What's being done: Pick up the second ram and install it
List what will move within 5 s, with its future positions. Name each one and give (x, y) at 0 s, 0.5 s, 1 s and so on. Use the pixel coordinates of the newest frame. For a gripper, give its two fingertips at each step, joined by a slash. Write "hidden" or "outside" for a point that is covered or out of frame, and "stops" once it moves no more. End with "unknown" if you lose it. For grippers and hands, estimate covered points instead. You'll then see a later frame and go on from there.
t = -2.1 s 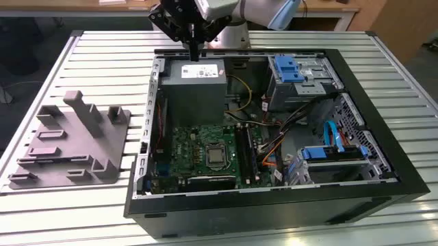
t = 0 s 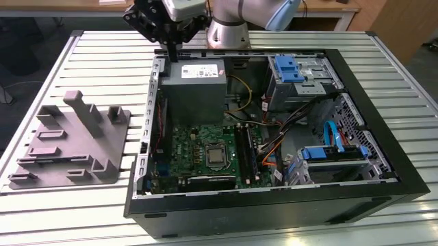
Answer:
gripper: (173, 61)/(173, 61) (161, 62)/(161, 62) (150, 63)/(150, 63) (140, 64)/(140, 64) (132, 65)/(132, 65) (127, 65)/(126, 65) (121, 66)/(121, 66) (117, 67)/(117, 67) (115, 69)/(114, 69) (112, 70)/(112, 70) (109, 71)/(109, 71)

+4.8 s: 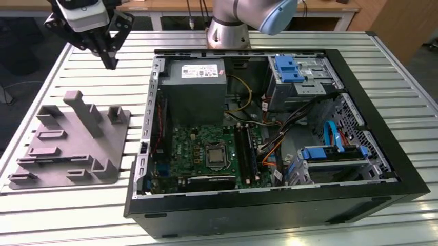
gripper: (110, 71)/(110, 71) (108, 72)/(108, 72) (105, 74)/(105, 74) (103, 76)/(102, 76) (100, 77)/(100, 77) (98, 79)/(98, 79) (94, 83)/(94, 83) (86, 90)/(86, 90) (75, 96)/(75, 96) (67, 99)/(67, 99) (60, 103)/(60, 103)

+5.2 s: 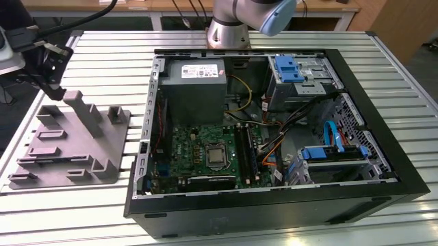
gripper: (57, 104)/(57, 104) (51, 107)/(51, 107) (47, 110)/(47, 110) (45, 112)/(44, 112) (42, 115)/(42, 115) (40, 117)/(40, 117) (38, 119)/(37, 119) (36, 121)/(36, 121) (34, 124)/(34, 124) (33, 126)/(33, 126) (31, 128)/(31, 128)

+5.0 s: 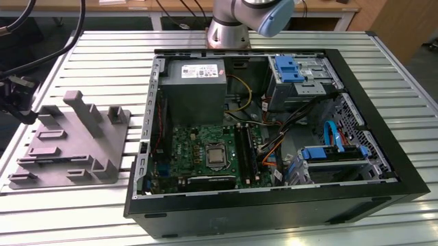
gripper: (31, 128)/(31, 128) (30, 130)/(30, 130) (29, 133)/(29, 133) (28, 135)/(28, 135) (27, 137)/(27, 137) (27, 140)/(27, 140) (28, 143)/(28, 143) (33, 144)/(33, 144) stops

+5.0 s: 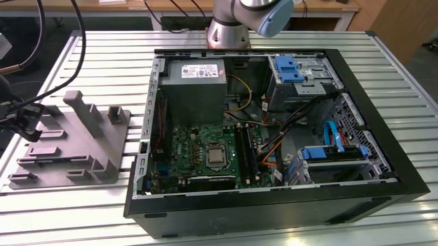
gripper: (36, 146)/(36, 146) (34, 146)/(33, 146) (34, 146)/(33, 146) (34, 148)/(34, 148) (37, 151)/(36, 151) (39, 154)/(39, 154) (41, 156)/(41, 156) (42, 157)/(42, 157) (46, 159)/(46, 159) (54, 161)/(54, 161) (56, 163)/(56, 163)

